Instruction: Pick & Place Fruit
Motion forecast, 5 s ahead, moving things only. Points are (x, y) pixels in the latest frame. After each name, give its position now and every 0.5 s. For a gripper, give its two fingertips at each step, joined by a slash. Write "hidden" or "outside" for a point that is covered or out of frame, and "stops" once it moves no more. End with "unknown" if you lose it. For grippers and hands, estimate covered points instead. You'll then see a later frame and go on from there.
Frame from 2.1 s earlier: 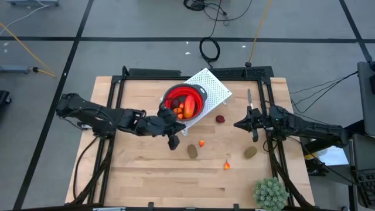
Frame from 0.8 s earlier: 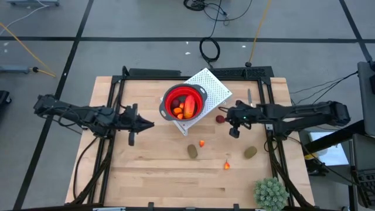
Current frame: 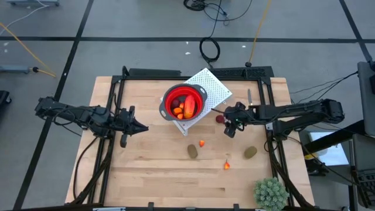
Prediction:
robot's left gripper: (149, 129)/(148, 129) (149, 129)/(148, 130) (148, 132)/(148, 133) (147, 132)/(147, 133) (138, 126)/(138, 127) stops

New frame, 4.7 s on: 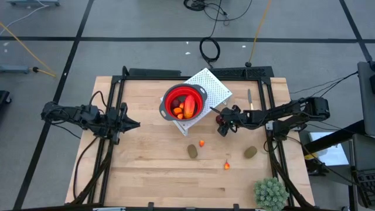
dark red round fruit: (220, 119) (218, 120) (217, 126) (216, 121) (216, 116) (216, 116) (216, 115) (217, 107) (216, 103) (209, 94) (197, 100)
robot's right gripper: (217, 122)/(221, 117) (214, 122)/(218, 117) (214, 128)/(216, 125) (214, 121)/(212, 121) (215, 115)/(213, 119) (215, 117)/(213, 116) (214, 117)/(213, 111) (214, 111)/(214, 103) (213, 106)/(215, 98) (205, 97)/(207, 89) (188, 103)/(190, 95)

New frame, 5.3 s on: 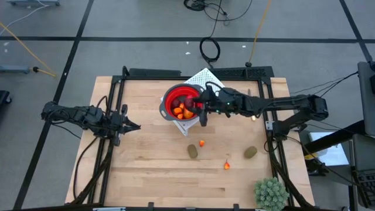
dark red round fruit: (189, 103) (191, 103) (193, 104) (193, 104) (193, 104) (192, 105) (191, 108) (190, 111) (189, 113) stops
robot's left gripper: (141, 128)/(141, 129) (141, 128)/(141, 129) (141, 110)/(141, 111) (162, 110)/(162, 111) (174, 107)/(174, 108) (183, 105)/(183, 109) (187, 99)/(187, 111) (189, 102)/(187, 114) (191, 107)/(188, 119) (192, 110)/(190, 121) (192, 111)/(191, 119)
robot's right gripper: (186, 107)/(189, 100) (190, 106)/(194, 102) (190, 106)/(193, 101) (190, 106)/(193, 100) (190, 106)/(193, 100) (190, 109)/(192, 103) (189, 111)/(190, 105) (188, 114)/(190, 108) (189, 119)/(189, 113) stops

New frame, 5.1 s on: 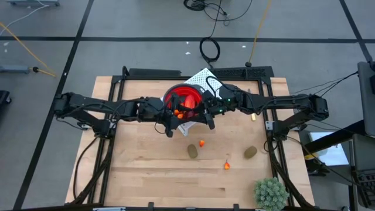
dark red round fruit: (189, 114) (188, 111) (186, 108) (184, 103) (178, 95) (172, 86) (172, 89) (175, 99) (177, 104) (179, 105) (180, 106)
robot's left gripper: (192, 110)/(191, 119) (192, 108)/(191, 116) (190, 106)/(189, 114) (185, 96)/(185, 104) (176, 83)/(179, 91) (169, 77)/(175, 85) (174, 86)/(179, 91) (176, 96)/(180, 101) (177, 98)/(181, 104) (175, 102)/(180, 108) (175, 103)/(180, 109)
robot's right gripper: (188, 118)/(188, 113) (188, 118)/(188, 112) (189, 119)/(189, 111) (190, 121)/(191, 113) (199, 121)/(199, 115) (212, 113)/(212, 112) (220, 111)/(220, 111) stops

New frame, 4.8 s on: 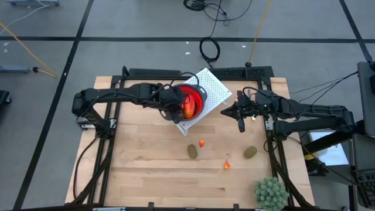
robot's left gripper: (175, 103)/(180, 109) (175, 103)/(180, 109) (175, 102)/(180, 110) (172, 97)/(179, 105) (166, 93)/(170, 98) (169, 102)/(169, 102) (169, 103)/(169, 104) (167, 110)/(167, 110) (152, 113)/(153, 113) (146, 114)/(146, 115) (142, 113)/(142, 114)
robot's right gripper: (221, 112)/(221, 112) (221, 112)/(221, 112) (221, 112)/(221, 112) (221, 112)/(221, 112) (221, 113)/(221, 112) (222, 118)/(222, 118) (224, 133)/(224, 133) (226, 139)/(226, 139) (223, 145)/(223, 145) (231, 149)/(230, 147) (242, 152)/(239, 145)

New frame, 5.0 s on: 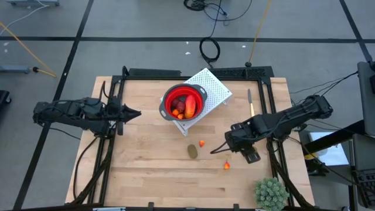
brown kiwi: (250, 152) hidden hidden hidden hidden hidden hidden hidden (213, 154) (212, 154) (199, 147)
robot's right gripper: (242, 152)/(239, 145) (253, 154)/(247, 143) (257, 156)/(251, 145) (257, 156)/(250, 145) (256, 155)/(250, 145) (255, 154)/(251, 146) (251, 156)/(247, 148) (236, 160)/(232, 152) (215, 159)/(212, 151) (213, 159)/(211, 151) (197, 154)/(197, 147)

